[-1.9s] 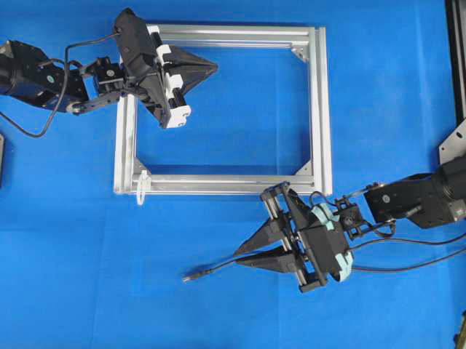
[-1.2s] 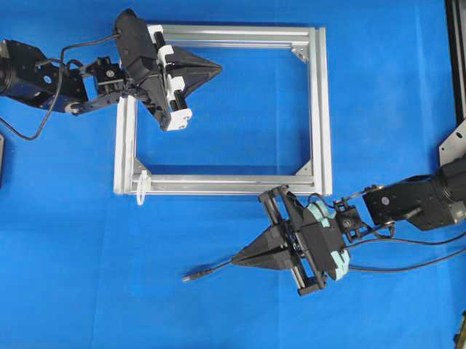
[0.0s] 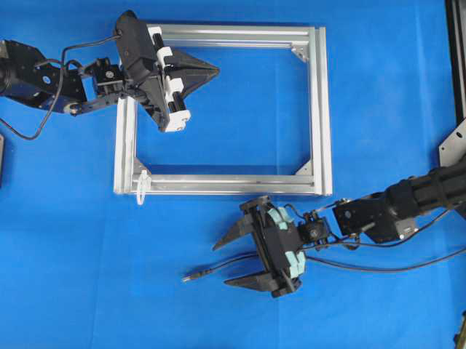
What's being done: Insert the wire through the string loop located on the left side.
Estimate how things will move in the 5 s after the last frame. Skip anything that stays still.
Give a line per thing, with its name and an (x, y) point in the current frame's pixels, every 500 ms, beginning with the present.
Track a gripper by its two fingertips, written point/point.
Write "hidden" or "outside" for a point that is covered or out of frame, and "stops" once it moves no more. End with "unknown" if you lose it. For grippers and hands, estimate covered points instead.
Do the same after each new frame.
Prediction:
black wire with plug: (326, 264) (326, 264) (326, 263) (325, 260) (325, 259) (325, 259) (325, 258) (325, 257) (318, 226) (314, 208) (308, 208)
robot's right gripper: (227, 292)/(212, 243) (219, 277)/(214, 259) (218, 269)/(218, 269) (218, 267)/(218, 267) (220, 267)/(220, 266) (220, 267)/(220, 266) (220, 266)/(219, 266) (219, 265)/(219, 264) (209, 209)/(209, 208) (206, 175)/(206, 175) (196, 173)/(196, 173)

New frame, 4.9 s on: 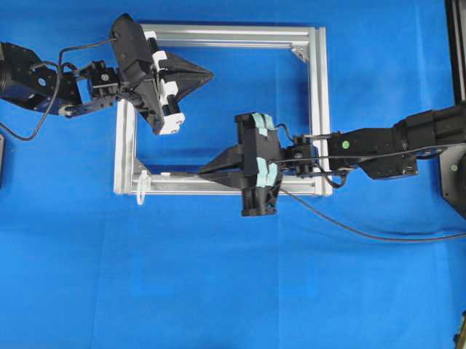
black wire with plug: (309, 207) (302, 213) (301, 213) (301, 213) (300, 214) (299, 214) (298, 215) (292, 219) (288, 222) stops
robot's left gripper: (208, 78)/(209, 81) (208, 78)/(209, 81) (208, 77)/(209, 80) (208, 77)/(209, 80) (207, 77)/(208, 80) (208, 77)/(209, 80) (207, 77)/(208, 80) (207, 77)/(208, 79) (206, 76)/(207, 79) (186, 79)/(187, 82) (139, 91)/(140, 94)
robot's right gripper: (201, 174)/(201, 173) (180, 175)/(180, 174) (180, 174)/(180, 174) (180, 174)/(180, 174) (180, 175)/(180, 174) (180, 174)/(180, 174) (172, 179)/(172, 179) (153, 182)/(153, 182) stops

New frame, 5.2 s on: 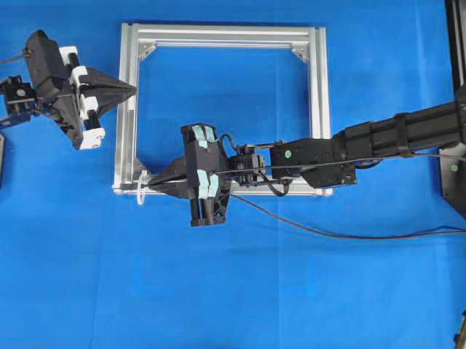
robot's left gripper: (129, 92)/(130, 95) (130, 103)/(131, 106) (132, 155)/(132, 158) (116, 185)/(116, 189) (116, 186)/(115, 190) (122, 164)/(112, 214) (125, 164)/(118, 211) (128, 164)/(122, 211) (129, 164)/(122, 211) (125, 183)/(124, 190) (125, 183)/(124, 190)

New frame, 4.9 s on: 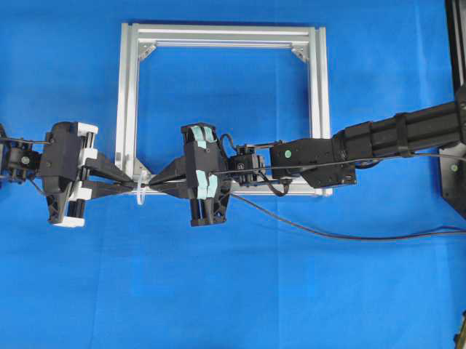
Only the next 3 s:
black wire with plug: (288, 222) (288, 221) (286, 215) (268, 223) (256, 230) (257, 233) (261, 244)
robot's left gripper: (125, 183)/(123, 190) (125, 180)/(124, 187) (124, 174)/(123, 181) (82, 177)/(81, 184) (54, 177)/(51, 185) (54, 176)/(52, 186) (59, 156)/(48, 200)
robot's right gripper: (150, 184)/(150, 184) (150, 204)/(151, 166) (159, 214)/(159, 162) (161, 214)/(161, 161) stops

